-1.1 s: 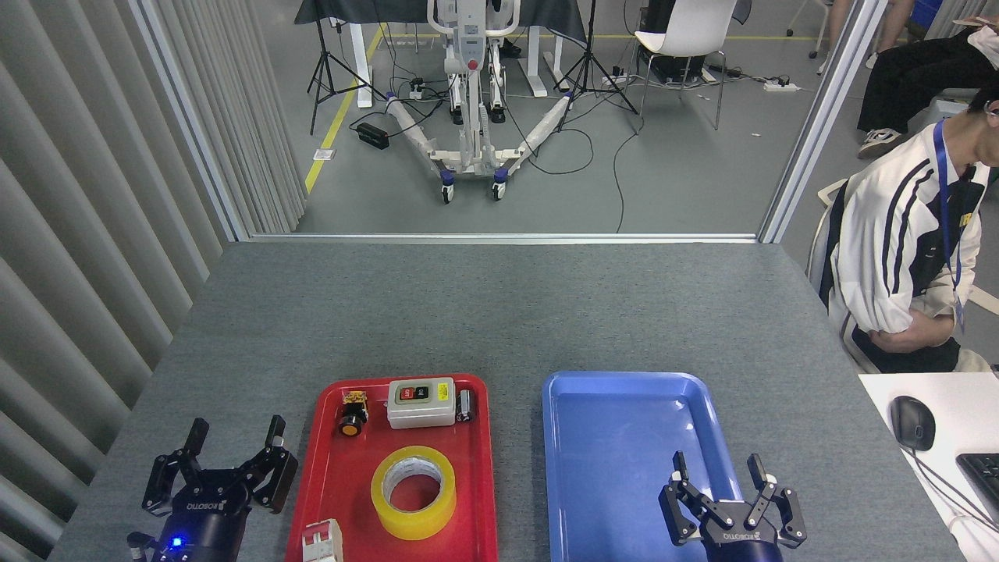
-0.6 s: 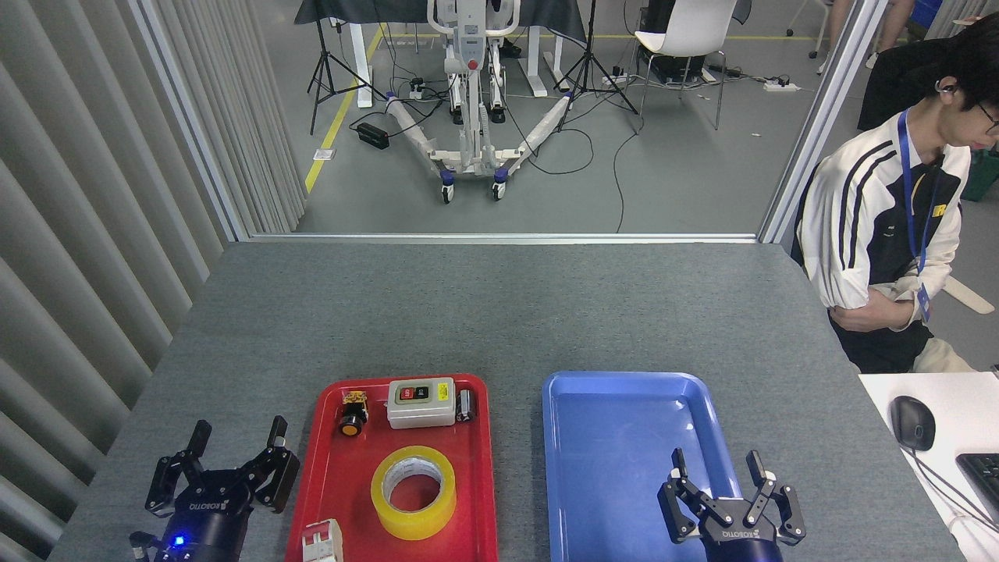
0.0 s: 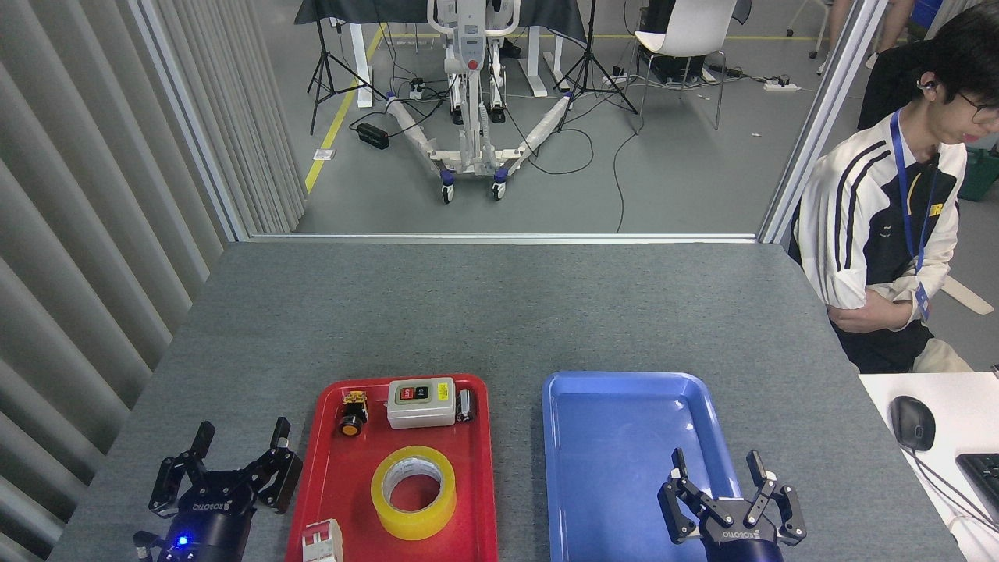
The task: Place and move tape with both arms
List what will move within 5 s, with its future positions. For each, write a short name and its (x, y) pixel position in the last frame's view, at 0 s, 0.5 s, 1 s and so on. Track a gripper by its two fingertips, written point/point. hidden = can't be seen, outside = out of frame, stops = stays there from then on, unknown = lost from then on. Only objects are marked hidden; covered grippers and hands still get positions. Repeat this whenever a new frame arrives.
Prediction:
yellow tape roll: (414, 492) (414, 492) (414, 492) (414, 492) (414, 492) (414, 492) (441, 476) (518, 410) (553, 437) (591, 464) (619, 476)
robot's left gripper: (211, 420)/(281, 416) (246, 403)/(309, 403) (350, 402)/(403, 423) (358, 439)/(412, 459) (355, 444)/(408, 463) (367, 466)/(390, 473) (424, 455)/(424, 455) (495, 389)/(495, 389) (538, 418)/(538, 418) (568, 442)/(568, 442) (515, 396)/(542, 418)
robot's right gripper: (748, 451)/(678, 450) (749, 450)/(679, 449) (753, 447)/(682, 446) (751, 447)/(681, 446) (749, 447)/(679, 447) (749, 447)/(678, 448) (747, 449)/(677, 450) (688, 444)/(629, 474) (636, 454)/(589, 506) (563, 479)/(548, 498) (570, 489)/(569, 489)

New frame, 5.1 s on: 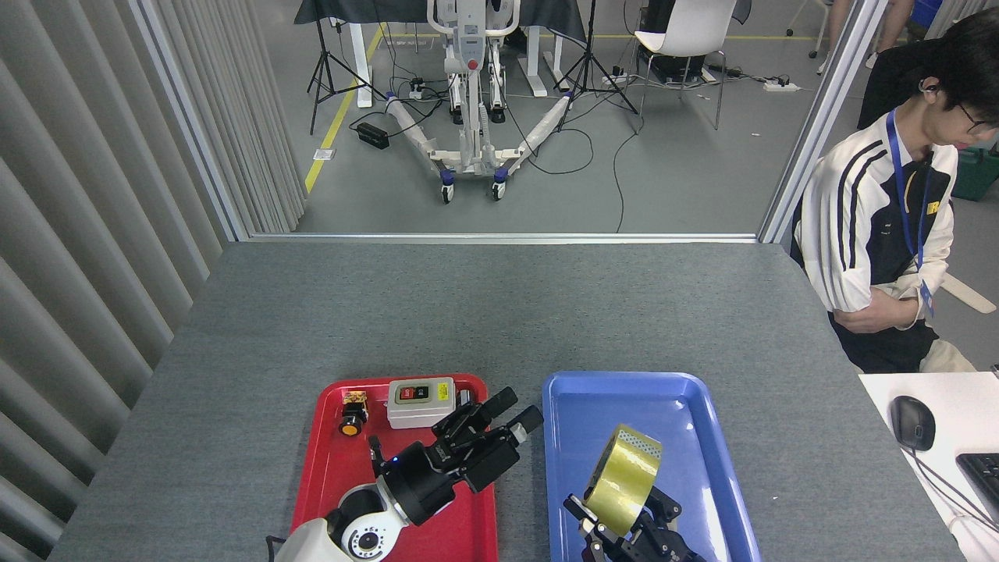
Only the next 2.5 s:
yellow tape roll: (623, 478) (688, 442) (687, 460) (666, 472) (652, 477) (652, 478)
robot's left gripper: (506, 390)/(532, 411) (370, 380)/(412, 387) (305, 427)/(371, 434) (308, 426)/(373, 432) (305, 426)/(370, 432) (289, 424)/(355, 428)
robot's right gripper: (575, 488)/(574, 489) (646, 441)/(640, 444) (657, 465)/(635, 476) (679, 462)/(624, 486) (712, 405)/(648, 414) (736, 413)/(667, 410)

